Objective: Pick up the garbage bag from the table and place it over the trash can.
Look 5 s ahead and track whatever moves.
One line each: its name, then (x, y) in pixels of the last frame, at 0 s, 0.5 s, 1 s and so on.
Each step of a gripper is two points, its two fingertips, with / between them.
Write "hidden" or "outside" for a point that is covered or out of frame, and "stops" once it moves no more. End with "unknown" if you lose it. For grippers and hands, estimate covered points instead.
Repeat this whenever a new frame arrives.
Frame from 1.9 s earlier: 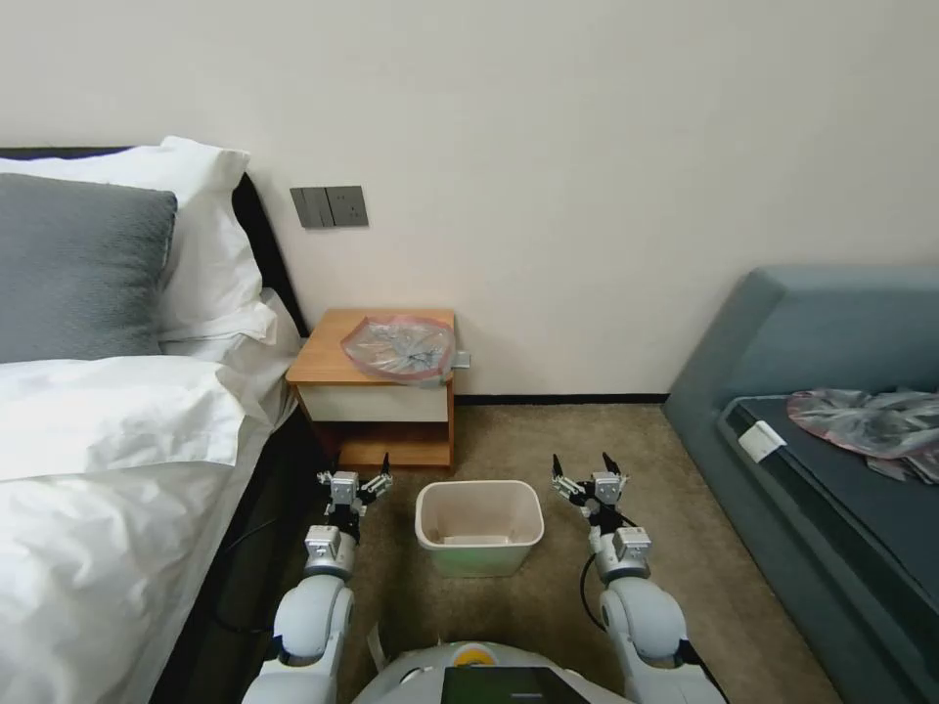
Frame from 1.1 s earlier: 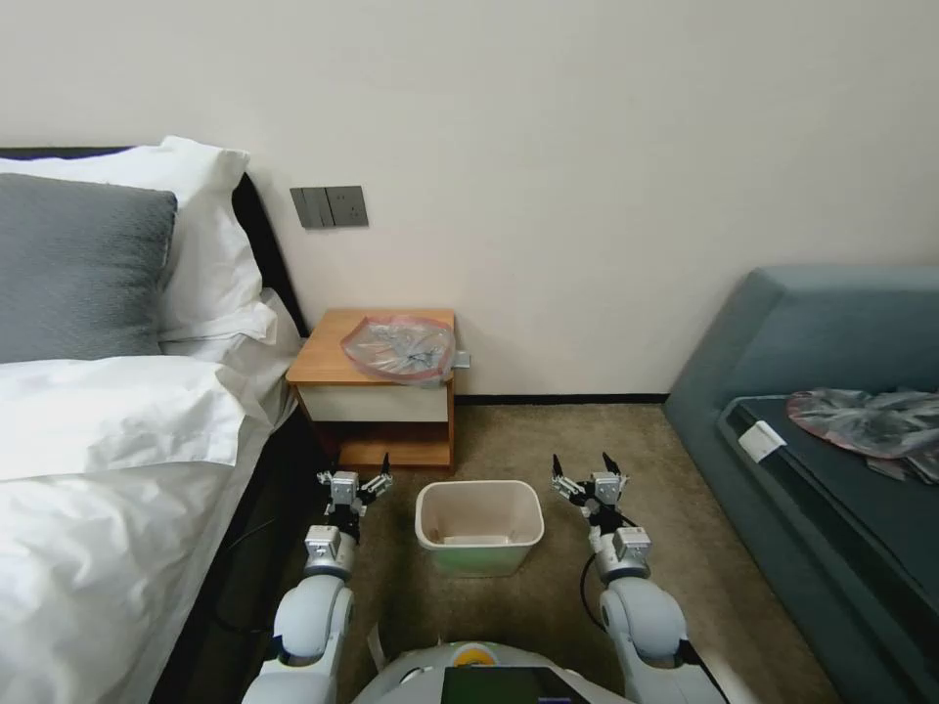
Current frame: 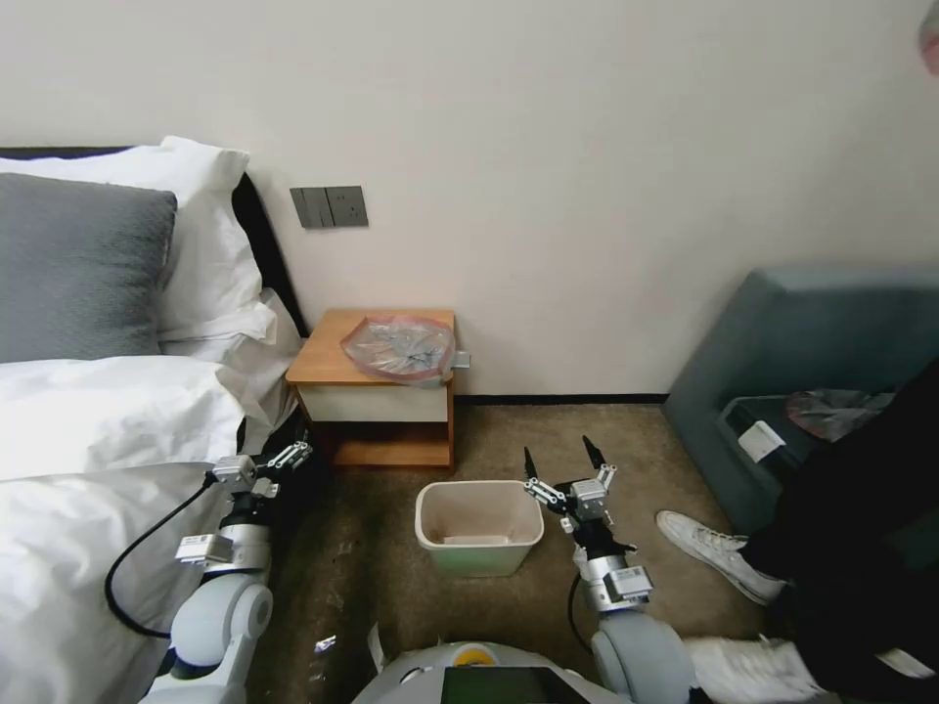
translucent garbage bag with red rim: (401, 349) (401, 349) (401, 349) (401, 349) (401, 349) (401, 349) (401, 350) (401, 355) (398, 381) (397, 435) (408, 494)
left gripper: (245, 418)/(310, 422) (323, 437)/(383, 446) (304, 436)/(363, 440) (298, 441)/(355, 441) (295, 444)/(351, 444) (293, 444)/(349, 444) (294, 444)/(350, 444) (286, 446)/(342, 445) (268, 447)/(324, 446) (256, 447)/(311, 445) (255, 449)/(309, 448)
right gripper: (525, 446)/(584, 434) (525, 414)/(584, 390) (496, 396)/(534, 364) (474, 380)/(494, 343) (466, 371)/(478, 344) (458, 367)/(464, 349) (454, 365)/(457, 355) (457, 366)/(460, 360) (462, 387)/(465, 383) (467, 436)/(470, 433) (477, 484)/(480, 481)

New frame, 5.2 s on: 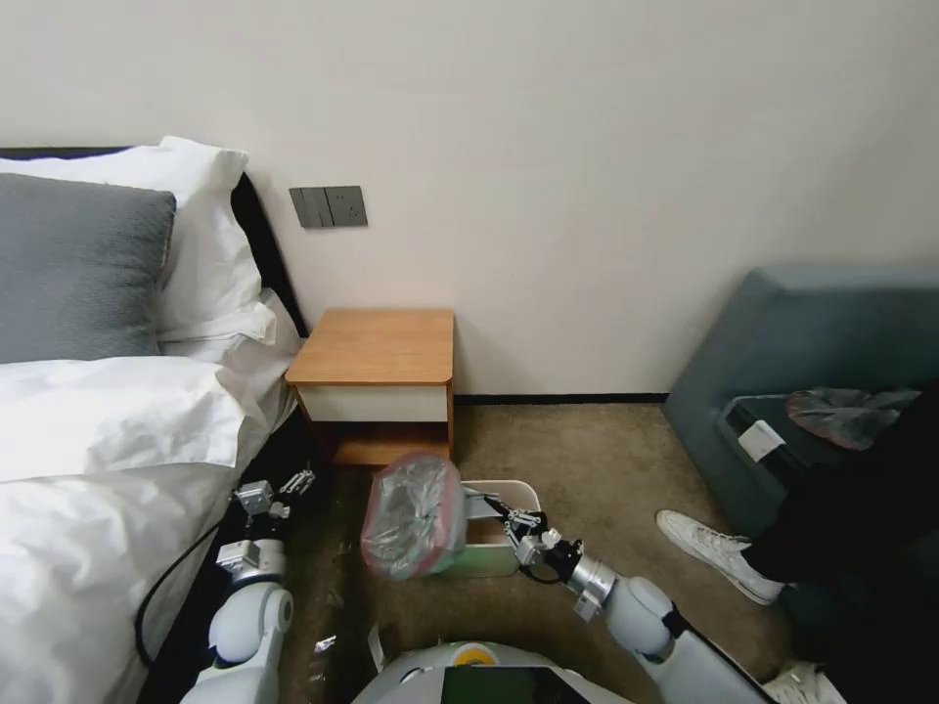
translucent garbage bag with red rim: (415, 515) (420, 513) (427, 508) (429, 507) (430, 509) (431, 510) stops
left gripper: (257, 450)/(311, 449) (270, 450)/(326, 450) (312, 448)/(367, 454) (348, 464)/(401, 473) (383, 496)/(427, 501) (396, 513)/(436, 512) (401, 505)/(440, 501) (399, 504)/(437, 500) (391, 512)/(430, 511) (399, 512)/(428, 508) (406, 510)/(417, 498)
right gripper: (483, 499)/(486, 496) (502, 509)/(500, 488) (516, 511)/(532, 471) (521, 495)/(546, 449) (516, 488)/(545, 443) (513, 490)/(542, 445) (510, 493)/(539, 446) (509, 495)/(536, 449) (506, 498)/(534, 451) (502, 501)/(531, 456) (500, 506)/(529, 460)

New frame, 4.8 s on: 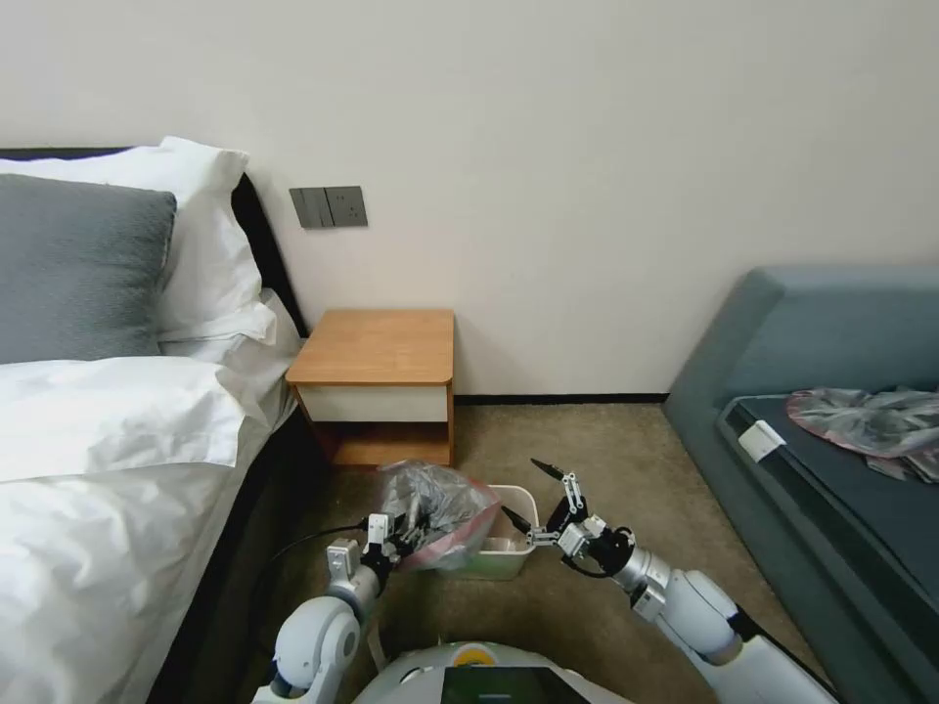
translucent garbage bag with red rim: (434, 515) (436, 518) (412, 493) (415, 486) (417, 483) (417, 484) (417, 485) (419, 482) (422, 477) stops
pale green trash can: (475, 531) (470, 541) (449, 510) (453, 503) (456, 499) (456, 501) (456, 504) (451, 501) (441, 494) (434, 486) (431, 482)
left gripper: (406, 509)/(418, 497) (406, 512)/(415, 499) (384, 487)/(393, 474) (388, 477)/(397, 465) (390, 470)/(400, 459) (392, 471)/(402, 460) (391, 472)/(401, 462) (383, 469)/(393, 460) (371, 465)/(379, 456) (362, 461)/(367, 453) (367, 461)/(362, 457)
right gripper: (500, 505)/(530, 459) (499, 507)/(528, 460) (481, 484)/(527, 440) (461, 481)/(503, 441) (450, 474)/(483, 442) (454, 463)/(470, 448) (459, 460)/(466, 454) (471, 457)/(476, 455) (489, 455)/(494, 452) (502, 457)/(507, 452) (503, 476)/(508, 459)

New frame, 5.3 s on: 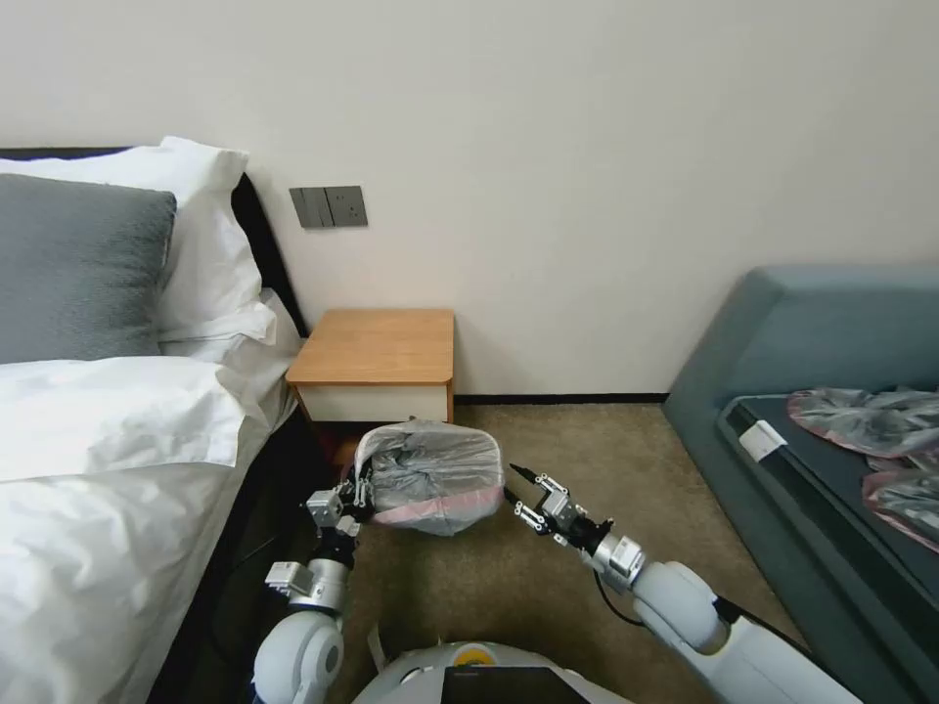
translucent garbage bag with red rim: (425, 475) (422, 476) (432, 478) (433, 470) (433, 467) (434, 464) (432, 461) (425, 453) (411, 451) (394, 455) (396, 456)
pale green trash can: (430, 480) (422, 479) (433, 481) (437, 475) (436, 472) (435, 469) (432, 465) (424, 457) (408, 454) (391, 456) (392, 456)
left gripper: (370, 462)/(359, 459) (362, 464)/(352, 461) (373, 460)/(363, 457) (374, 450)/(364, 447) (372, 447)/(362, 446) (371, 445)/(361, 444) (369, 442)/(359, 442) (365, 437)/(356, 439) (350, 436)/(340, 440) (333, 438)/(323, 441) (335, 437)/(324, 440)
right gripper: (503, 487)/(509, 463) (506, 482)/(535, 442) (471, 527)/(489, 466) (460, 523)/(474, 465) (460, 522)/(468, 483) (459, 520)/(462, 501) (458, 520)/(458, 516) (463, 522)/(463, 518) (462, 533)/(465, 521) (450, 530)/(468, 506) (445, 472)/(491, 447)

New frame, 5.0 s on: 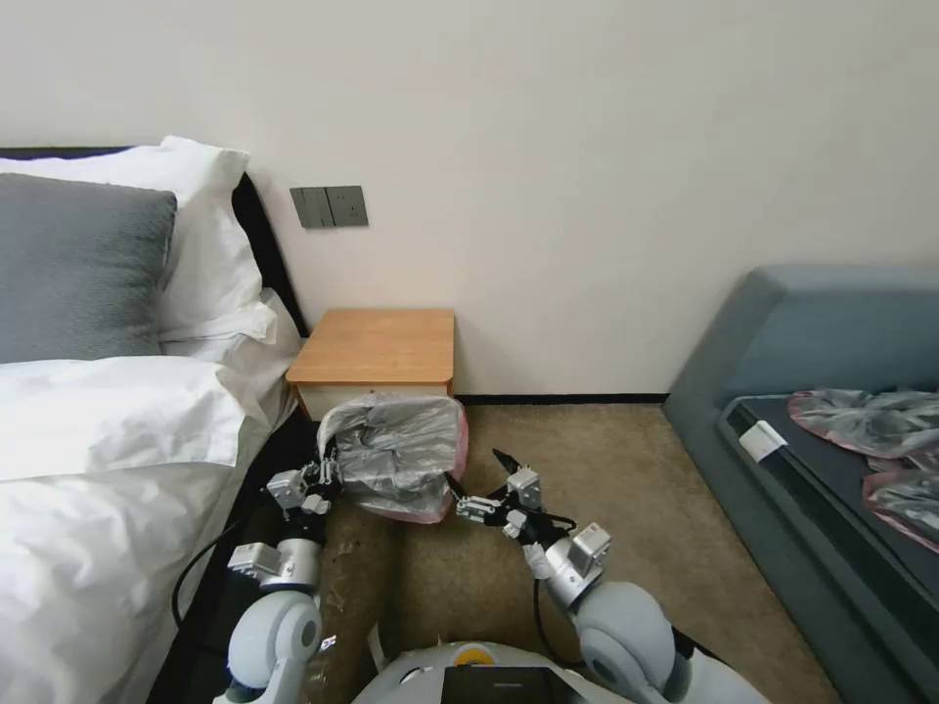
translucent garbage bag with red rim: (396, 456) (401, 455) (402, 452) (403, 447) (420, 444) (410, 443) (400, 442) stops
pale green trash can: (392, 456) (398, 456) (398, 453) (401, 450) (420, 446) (409, 445) (399, 443) stops
left gripper: (335, 437)/(324, 440) (340, 440)/(330, 441) (340, 439)/(330, 441) (340, 439)/(330, 441) (361, 434)/(352, 439) (351, 434)/(341, 439) (340, 433)/(330, 439) stops
right gripper: (445, 472)/(491, 447) (452, 477)/(486, 459) (464, 471)/(471, 468) (477, 462)/(481, 461) (490, 461)/(494, 459) (485, 457)/(504, 446) (480, 453)/(513, 432) (476, 443)/(510, 423) (472, 428)/(500, 416) (468, 419)/(490, 411) (470, 419)/(485, 410)

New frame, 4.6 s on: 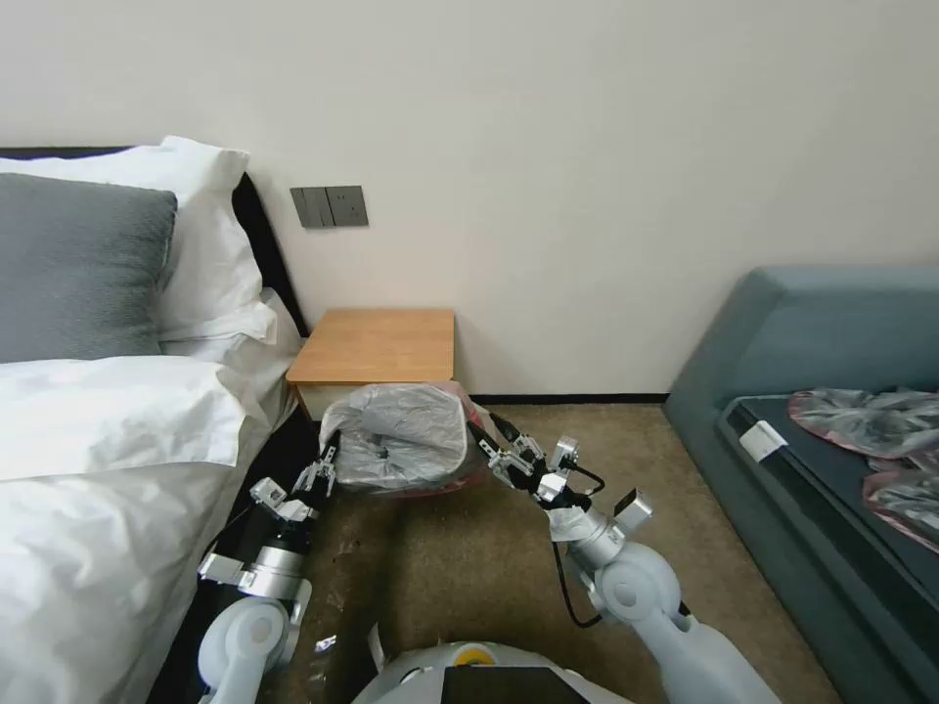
translucent garbage bag with red rim: (402, 439) (402, 439) (406, 441) (417, 445) (415, 445) (406, 446) (382, 454) (399, 465) (414, 472) (423, 475) (429, 474)
pale green trash can: (396, 440) (397, 441) (404, 444) (416, 455) (413, 452) (403, 449) (382, 456) (401, 466) (418, 474) (429, 477) (435, 477)
left gripper: (339, 428)/(329, 434) (341, 429)/(331, 435) (347, 431)/(336, 437) (355, 435)/(345, 441) (349, 429)/(339, 435) (339, 424)/(328, 430) (323, 434)/(313, 437) (345, 444)/(335, 443) (365, 449)/(354, 446) (377, 450)/(367, 446) (383, 451)/(373, 447)
right gripper: (467, 421)/(489, 412) (470, 419)/(484, 410) (477, 413)/(482, 409) (485, 410)/(488, 407) (491, 414)/(494, 411) (491, 422)/(499, 415) (476, 435)/(505, 409) (450, 445)/(475, 423) (431, 458)/(445, 447) (416, 466)/(423, 460) (414, 465)/(420, 460)

